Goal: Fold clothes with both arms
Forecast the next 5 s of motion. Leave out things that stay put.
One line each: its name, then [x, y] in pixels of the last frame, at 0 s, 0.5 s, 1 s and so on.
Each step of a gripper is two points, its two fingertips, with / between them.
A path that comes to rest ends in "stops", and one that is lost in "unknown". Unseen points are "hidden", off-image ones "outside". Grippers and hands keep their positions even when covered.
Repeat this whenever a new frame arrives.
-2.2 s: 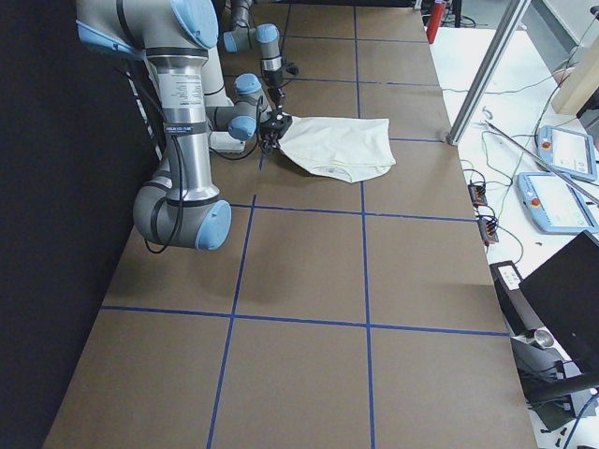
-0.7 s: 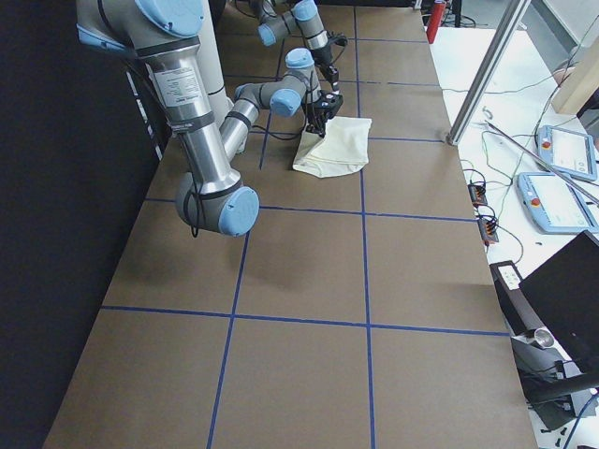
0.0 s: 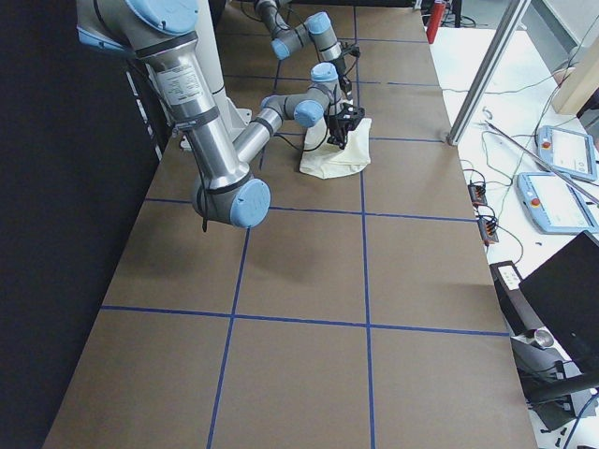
robot's left gripper: [350, 100]/[350, 100] [361, 104]/[362, 104] [360, 95]/[362, 96] [351, 106]/[351, 106] [338, 116]/[338, 116] [320, 118]/[320, 118] [309, 116]/[309, 116] [313, 107]/[313, 107] [319, 124]/[319, 124] [315, 130]/[315, 130] [315, 124]/[315, 124]
robot's right gripper: [343, 147]/[342, 148] [351, 155]/[351, 155] [354, 160]/[354, 160] stops

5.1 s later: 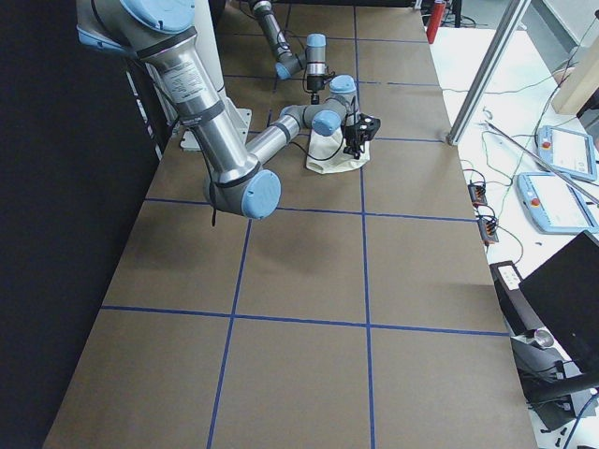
robot's left gripper: [315, 122]/[315, 122] [317, 113]/[317, 113] [333, 107]/[333, 107] [350, 110]/[351, 110] [356, 116]/[357, 117] [357, 121]/[359, 121] [356, 123]/[357, 124] [357, 125]/[357, 125] [366, 117]/[366, 117] [367, 114]/[367, 114] [366, 112]/[368, 112]
robot's right gripper: [358, 158]/[358, 158] [359, 157]/[358, 158] [359, 158]/[359, 158] [361, 157]/[359, 161] [366, 147]/[357, 162] [369, 142]/[359, 158] stops

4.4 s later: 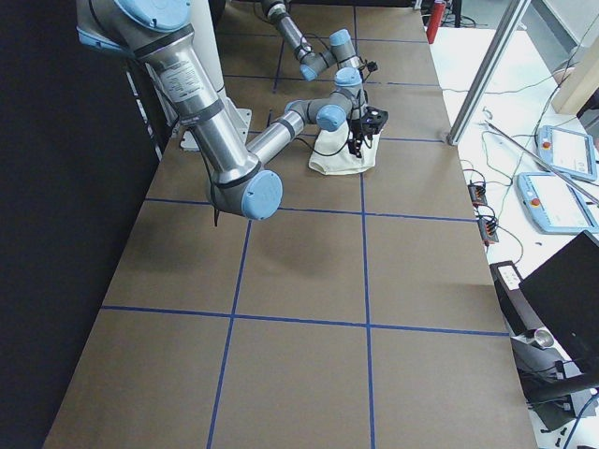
robot's left gripper: [367, 114]/[367, 114] [366, 114]/[366, 114] [367, 105]/[368, 105] [350, 118]/[350, 118] [340, 113]/[340, 113] [340, 114]/[340, 114] [349, 95]/[349, 95] [353, 62]/[353, 62] [364, 12]/[363, 13] outside outside
robot's right gripper: [370, 141]/[360, 157] [370, 141]/[360, 157] [369, 136]/[358, 154] [366, 139]/[355, 157] [365, 141]/[355, 158] [365, 142]/[354, 159] [366, 141]/[355, 158] [380, 161]/[372, 180] [389, 213]/[388, 240] [357, 260]/[359, 290] [349, 265]/[350, 296]

